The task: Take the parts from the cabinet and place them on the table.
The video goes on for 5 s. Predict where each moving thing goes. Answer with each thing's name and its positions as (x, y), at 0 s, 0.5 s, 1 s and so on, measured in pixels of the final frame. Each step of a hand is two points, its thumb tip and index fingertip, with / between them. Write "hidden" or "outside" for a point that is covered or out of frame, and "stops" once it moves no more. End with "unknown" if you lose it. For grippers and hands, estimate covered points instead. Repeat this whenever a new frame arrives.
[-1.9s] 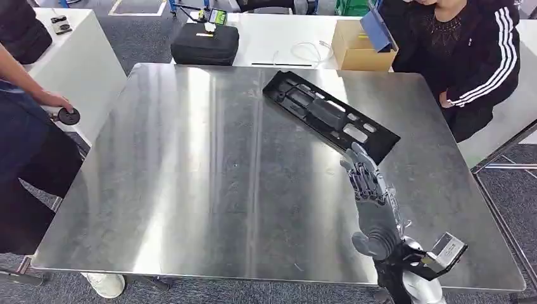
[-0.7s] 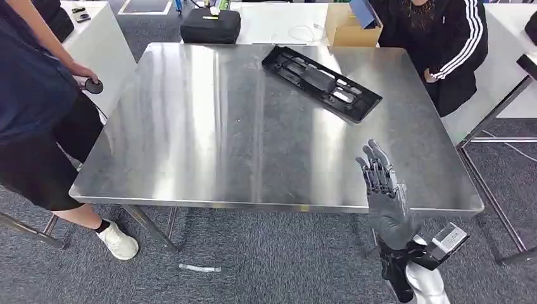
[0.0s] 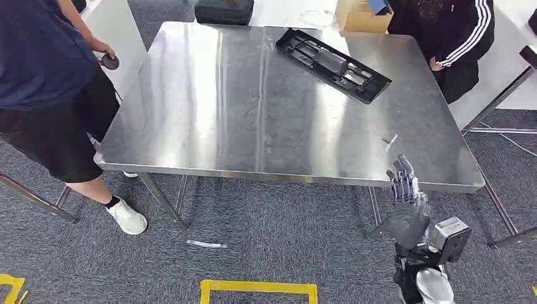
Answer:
right robot hand: (388, 171)/(400, 155) (415, 207)/(426, 191) outside outside outside outside outside outside outside outside outside

